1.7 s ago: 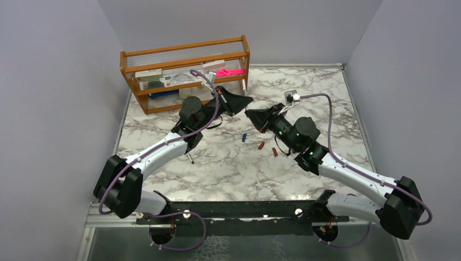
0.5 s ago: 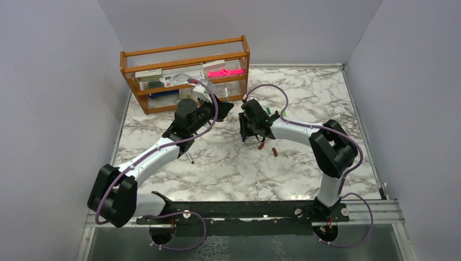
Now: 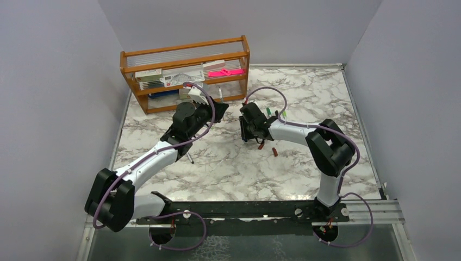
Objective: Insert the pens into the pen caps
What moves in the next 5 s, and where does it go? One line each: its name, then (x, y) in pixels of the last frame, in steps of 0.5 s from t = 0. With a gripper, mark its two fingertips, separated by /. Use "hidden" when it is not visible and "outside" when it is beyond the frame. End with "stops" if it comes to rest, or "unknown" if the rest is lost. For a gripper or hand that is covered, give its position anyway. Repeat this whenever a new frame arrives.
white pen with blue tip: (222, 104) (231, 108) (242, 112) (250, 116) (258, 120) (258, 122) (258, 122) (258, 122) (259, 120) (262, 117) (265, 116)
blue pen cap: (244, 137) (250, 125) (256, 111) (259, 102) (262, 93) (261, 95) (260, 97) (260, 98) (260, 100) (264, 101) (267, 99)
robot's left gripper: (227, 104)/(227, 104) (226, 104)/(227, 104) (248, 113)/(248, 113) (259, 117)/(259, 117) (264, 123)/(264, 124) (264, 125)/(264, 125) (264, 125)/(264, 125) (264, 125)/(264, 125) (264, 124)/(264, 124) (269, 117)/(269, 117) (271, 119)/(271, 119)
robot's right gripper: (242, 136)/(248, 135) (244, 135)/(245, 135) (256, 107)/(257, 107) (264, 92)/(265, 92) (263, 89)/(264, 88) (262, 90)/(262, 89) (261, 93)/(262, 93) (261, 95)/(262, 95) (261, 97)/(262, 97) (265, 97)/(265, 96) (269, 99)/(270, 98)

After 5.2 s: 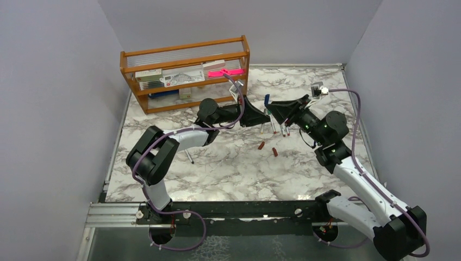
blue pen cap: (267, 99) (269, 106) (270, 109) (272, 106) (277, 102) (275, 101) (270, 107) (267, 111) hidden (267, 112) (267, 112)
robot's left gripper: (270, 118)/(270, 118) (271, 121)/(271, 122) (273, 124)/(273, 125) (274, 122)/(274, 123) (279, 116)/(278, 117) (276, 115)/(276, 116) (265, 111)/(266, 112) (259, 121)/(261, 121) (252, 122)/(261, 122) (203, 111)/(210, 108) (186, 117)/(192, 112)
robot's right gripper: (268, 104)/(273, 101) (268, 100)/(274, 96) (267, 99)/(269, 98) (268, 97)/(270, 96) (273, 93)/(274, 92) (272, 94)/(278, 93) (290, 93)/(304, 95) (286, 104)/(299, 106) (278, 116)/(290, 116) (239, 126)/(249, 122) (205, 131)/(214, 122)

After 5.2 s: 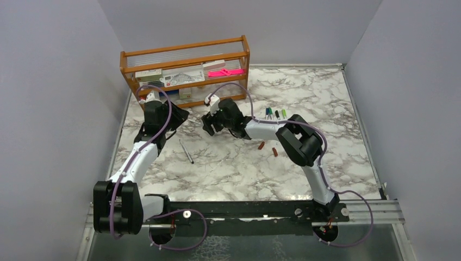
white pen with brown tip: (200, 125) (200, 125) (212, 112) (227, 99) (232, 95) (234, 94) (231, 97) (229, 100) (229, 104) stops
robot's left gripper: (183, 117)/(189, 112) (183, 120)/(189, 115) (202, 105)/(206, 103) (230, 97)/(232, 100) (232, 95)/(235, 99) (242, 94)/(244, 97) (245, 94)/(245, 94) (235, 99)/(235, 99) (235, 103)/(236, 103) stops
robot's right gripper: (203, 129)/(211, 120) (204, 130)/(205, 128) (217, 126)/(218, 125) (232, 108)/(233, 108) (241, 106)/(242, 105) (240, 106)/(241, 106) (238, 109)/(245, 104) (262, 129)/(271, 127) (267, 146)/(279, 143) (275, 150)/(276, 150) (278, 151)/(279, 150)

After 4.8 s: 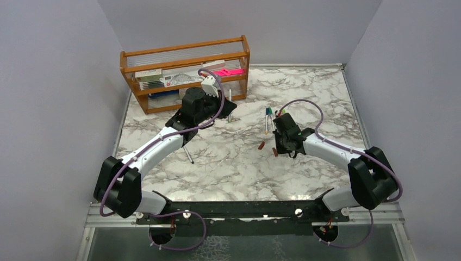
white pen with brown tip: (230, 106) (230, 106) (230, 106) (230, 106) (230, 107) (230, 107) (230, 107) (239, 113) (249, 119) (257, 123) (261, 125)
red-brown pen cap: (274, 151) (274, 152) (271, 151) (266, 147) hidden hidden (269, 143) (267, 128) (265, 112) (264, 103) (264, 99)
robot's left gripper: (236, 105)/(236, 105) (235, 106)/(236, 106) (235, 106)/(236, 106) (235, 106)/(236, 106) (235, 107)/(236, 107) (236, 108)/(236, 108) (236, 108)/(236, 108) (240, 109)/(241, 109) (262, 126)/(262, 126) (268, 128)/(269, 129) (269, 128)/(269, 128)
robot's right gripper: (278, 150)/(280, 150) (277, 155)/(279, 155) (272, 155)/(273, 155) (266, 149)/(267, 149) (263, 144)/(268, 143) (264, 144)/(272, 142) (267, 145)/(271, 144) (269, 139)/(270, 139) (266, 100)/(268, 100) stops

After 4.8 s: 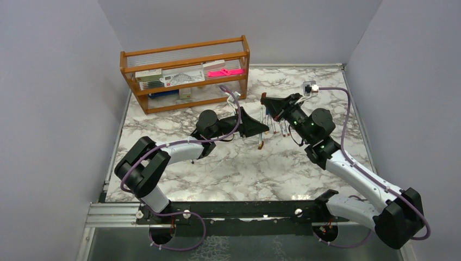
white pen with brown tip: (261, 125) (261, 125) (261, 125) (261, 125) (261, 123) (259, 118) (257, 114) (259, 117) (261, 119) (265, 118) (269, 117)
robot's left gripper: (269, 127)/(269, 128) (269, 128)/(269, 128) (269, 128)/(269, 128) (268, 127)/(268, 128) (268, 121)/(268, 122) (267, 119)/(268, 119) (265, 112)/(265, 113) (268, 116)/(269, 117) (271, 119)/(271, 120) (272, 119)/(272, 120) (277, 117)/(277, 118)
robot's right gripper: (263, 98)/(264, 98) (263, 101)/(264, 100) (263, 102)/(264, 101) (262, 104)/(263, 103) (262, 107)/(263, 107) (264, 106)/(265, 105) (263, 109)/(270, 106) (257, 101)/(265, 96) (255, 101)/(260, 98) (258, 99)/(260, 98) (265, 99)/(266, 98)

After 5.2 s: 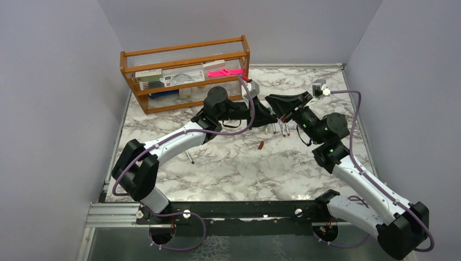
white pen with brown tip: (270, 116) (265, 117) (264, 122) (263, 126) stops
red-brown pen cap: hidden (269, 102) (266, 109) (264, 115) stops
robot's left gripper: (277, 116)/(277, 117) (272, 115)/(272, 116) (263, 122)/(263, 122) (260, 121)/(264, 121) (244, 116)/(255, 117) (189, 139)/(204, 132) (183, 150)/(197, 142) (182, 140)/(196, 133) (171, 137)/(185, 129) (177, 135)/(191, 127) (178, 135)/(192, 127)
robot's right gripper: (265, 98)/(267, 97) (279, 97)/(287, 96) (301, 103)/(309, 104) (295, 109)/(303, 111) (272, 123)/(280, 123) (259, 127)/(267, 127) (258, 128)/(266, 127) (255, 131)/(262, 130) (251, 130)/(258, 129) (255, 134)/(264, 133) (259, 143)/(267, 143)

